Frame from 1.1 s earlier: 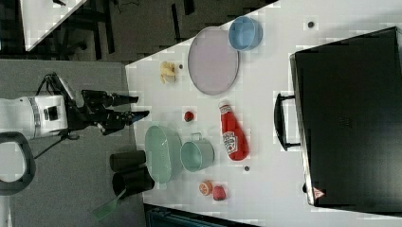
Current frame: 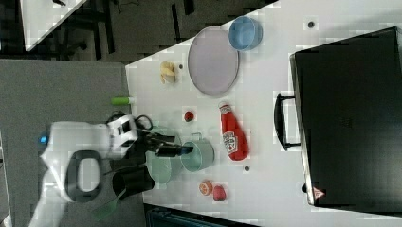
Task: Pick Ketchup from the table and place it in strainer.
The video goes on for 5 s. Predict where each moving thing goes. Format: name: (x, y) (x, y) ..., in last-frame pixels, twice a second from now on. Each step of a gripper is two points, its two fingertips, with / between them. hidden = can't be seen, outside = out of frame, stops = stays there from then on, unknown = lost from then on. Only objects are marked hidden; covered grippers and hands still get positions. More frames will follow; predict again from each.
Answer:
red ketchup bottle: (234, 134) (234, 134) (234, 134) (228, 134) (218, 135) (208, 136) (173, 135) (145, 143) (146, 148) (152, 152) (163, 156)
black robot gripper: (187, 151)/(193, 149) (207, 142)/(211, 142) (224, 136)/(228, 137) (225, 137)/(230, 139) (219, 140)/(224, 140) (213, 142)/(218, 142) (178, 141)/(183, 142) (151, 151)/(156, 151) (151, 155)/(156, 155) (154, 159)/(158, 159) (159, 160)/(164, 161)

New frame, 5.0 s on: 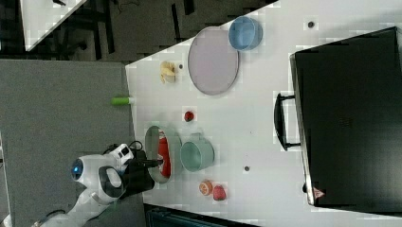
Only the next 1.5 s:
black robot gripper: (160, 162)/(163, 162) (157, 138)/(166, 147) (154, 114)/(169, 132) (153, 100)/(171, 124)

